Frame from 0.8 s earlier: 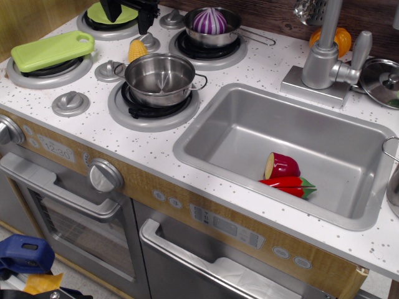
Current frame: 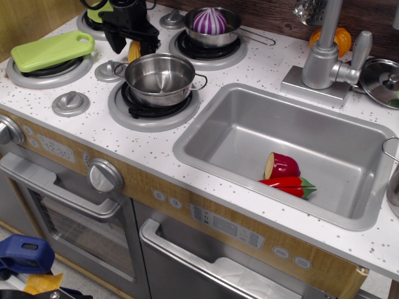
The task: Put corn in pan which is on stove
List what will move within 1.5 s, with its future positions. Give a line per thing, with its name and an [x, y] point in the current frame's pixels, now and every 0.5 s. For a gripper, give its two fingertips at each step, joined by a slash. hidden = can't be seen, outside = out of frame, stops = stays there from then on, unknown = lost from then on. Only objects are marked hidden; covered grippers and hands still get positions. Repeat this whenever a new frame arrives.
yellow toy corn: [138, 52] [135, 49] [133, 30] [138, 24]
black robot gripper: [117, 53]/[146, 61] [122, 54]/[142, 59] [118, 32]/[140, 44] [122, 27]/[147, 39]

